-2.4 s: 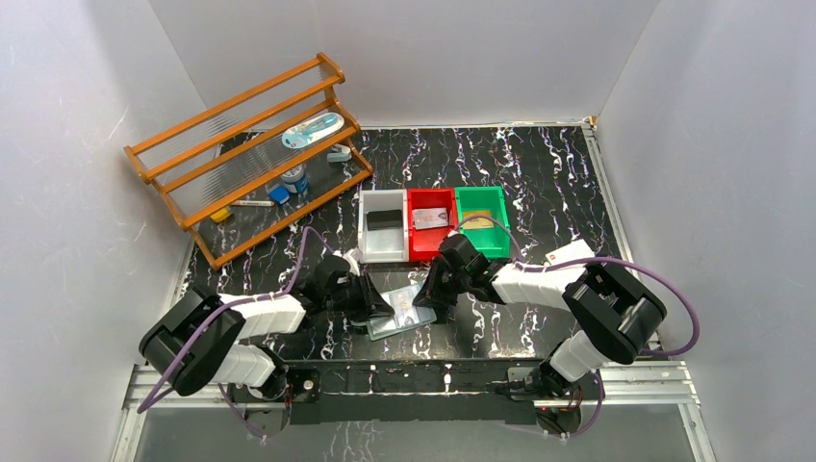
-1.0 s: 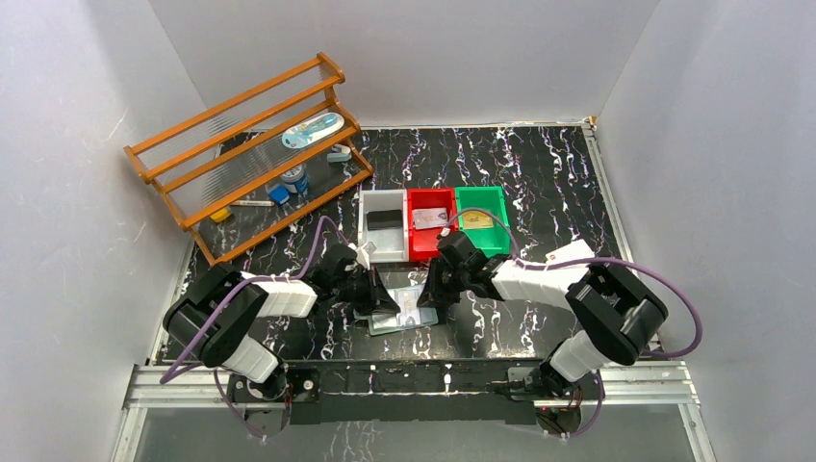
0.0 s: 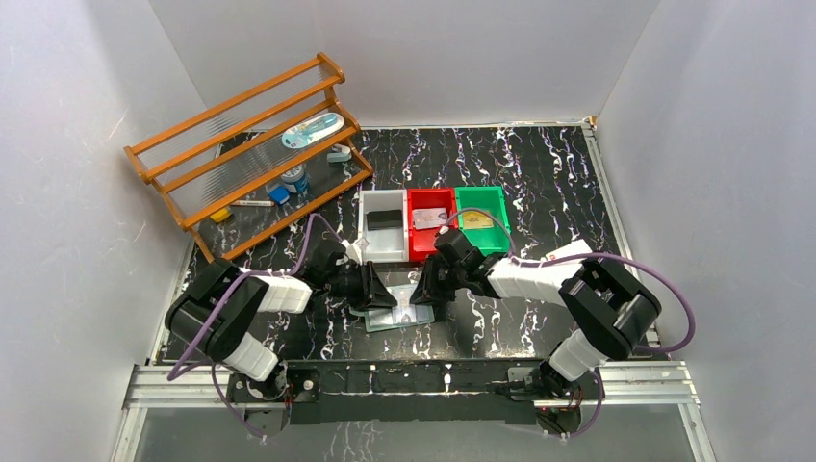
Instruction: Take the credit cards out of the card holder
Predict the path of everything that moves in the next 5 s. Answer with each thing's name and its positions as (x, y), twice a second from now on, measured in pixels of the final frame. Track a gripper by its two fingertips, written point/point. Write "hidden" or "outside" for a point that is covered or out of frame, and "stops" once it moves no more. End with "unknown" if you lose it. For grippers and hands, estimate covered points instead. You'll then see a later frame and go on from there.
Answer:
silver credit card: (404, 305) (403, 305) (401, 305) (397, 306) (395, 306) (395, 306) (394, 306) (393, 306) (383, 301) (379, 271) (378, 252)
robot's left gripper: (390, 306)/(393, 304) (392, 307)/(392, 307) (390, 308)/(390, 308) (386, 309)/(386, 309) (384, 308)/(384, 308) (384, 308)/(384, 308) (386, 310)/(387, 309) (387, 309)/(387, 309) (377, 300)/(377, 300) (375, 264)/(375, 264) (380, 246)/(380, 246)
robot's right gripper: (411, 301)/(416, 303) (411, 302)/(414, 303) (409, 302)/(414, 303) (411, 303)/(415, 304) (415, 304)/(422, 305) (401, 305)/(410, 307) (399, 305)/(407, 308) (400, 305)/(408, 308) (405, 303)/(414, 306) (408, 266)/(429, 271) (416, 234)/(429, 241)

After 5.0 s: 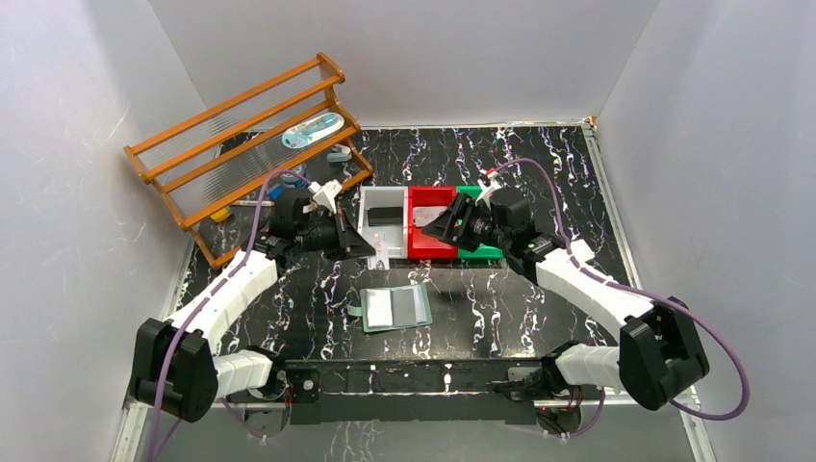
silver credit card: (377, 253) (393, 241) (396, 241) (398, 241) (398, 241) (402, 241) (443, 216) (439, 214) (432, 216) stops
robot's left gripper: (374, 251)/(374, 251) (387, 242)/(387, 242) (389, 242)/(389, 242) (390, 244)/(390, 244) (390, 244)/(390, 244) (365, 242)/(384, 233) (302, 238)/(336, 232) (292, 250)/(327, 246) (285, 247)/(321, 242) (279, 250)/(316, 244) (276, 248)/(313, 242)
robot's right gripper: (422, 230)/(438, 237) (405, 238)/(412, 243) (404, 242)/(405, 244) (404, 242)/(404, 242) (404, 244)/(404, 244) (411, 237)/(411, 237) (451, 213)/(451, 213) (439, 207)/(439, 207) (438, 203)/(438, 203) stops

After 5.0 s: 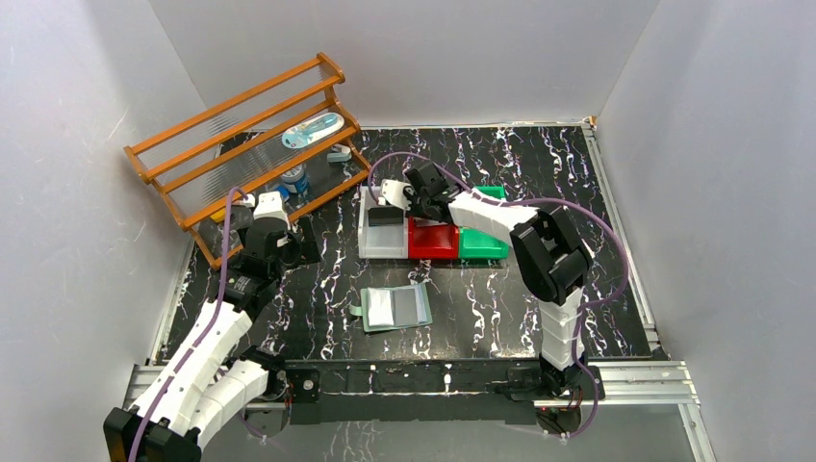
robot's left gripper: (276, 248)/(313, 242) (277, 249)/(314, 243) (277, 249)/(314, 243) (279, 250)/(315, 244) (280, 250)/(317, 245) (281, 251)/(317, 245) (283, 251)/(319, 246) (309, 254)/(341, 250) (337, 287)/(361, 278) (342, 306)/(358, 298) (350, 302)/(358, 297)
robot's right gripper: (432, 204)/(432, 204) (433, 219)/(435, 209) (426, 210)/(433, 200) (415, 228)/(423, 227) (421, 229)/(429, 229) (419, 221)/(427, 221) (415, 221)/(427, 222) (417, 258)/(431, 260) (403, 297)/(414, 299) (409, 315)/(420, 318) (409, 314)/(420, 318)

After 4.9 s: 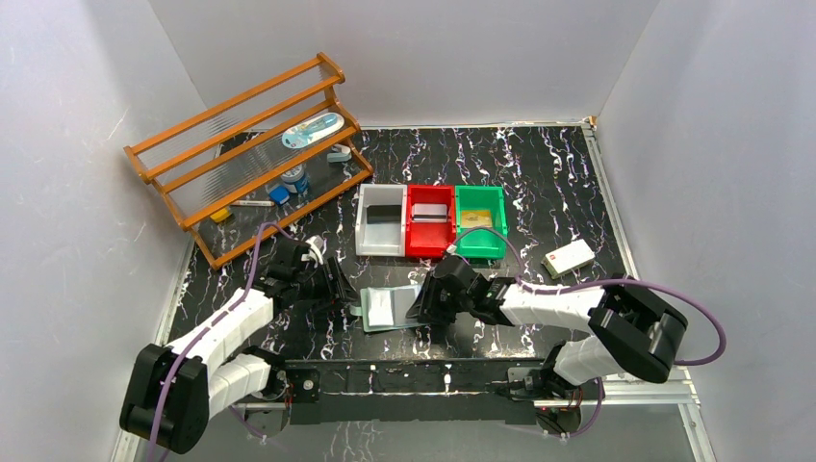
black credit card: (403, 306) (403, 306) (403, 305) (402, 304) (401, 303) (394, 304) (385, 305) stops
robot's left gripper: (345, 304)/(358, 298) (351, 304)/(358, 300) (352, 305)/(359, 301) (353, 307)/(358, 304) (354, 306)/(358, 304) (355, 306)/(358, 304) (349, 288)/(354, 285) (344, 286)/(351, 283) (362, 270)/(368, 267) (376, 300)/(384, 298) (369, 313)/(376, 312)
robot's right gripper: (407, 314)/(419, 318) (410, 314)/(421, 318) (412, 319)/(421, 323) (406, 317)/(415, 322) (403, 314)/(411, 318) (387, 303)/(397, 306) (377, 313)/(391, 315) (375, 300)/(395, 302) (402, 288)/(420, 293) (397, 296)/(408, 301) (387, 300)/(396, 304)

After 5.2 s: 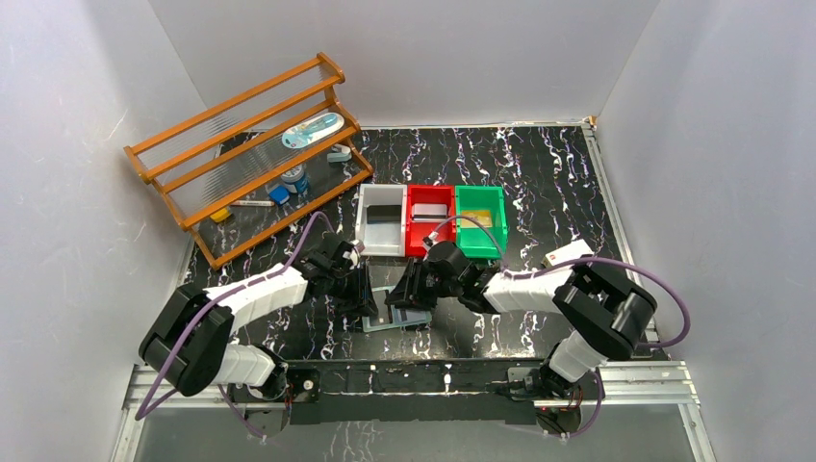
robot's left gripper: (370, 313)/(376, 312) (372, 314)/(377, 313) (371, 314)/(376, 313) (370, 314)/(374, 313) (365, 314)/(371, 313) (374, 307)/(383, 305) (372, 311)/(380, 309) (372, 310)/(379, 309) (372, 310)/(377, 309) (366, 312)/(372, 311) (377, 299)/(388, 298)

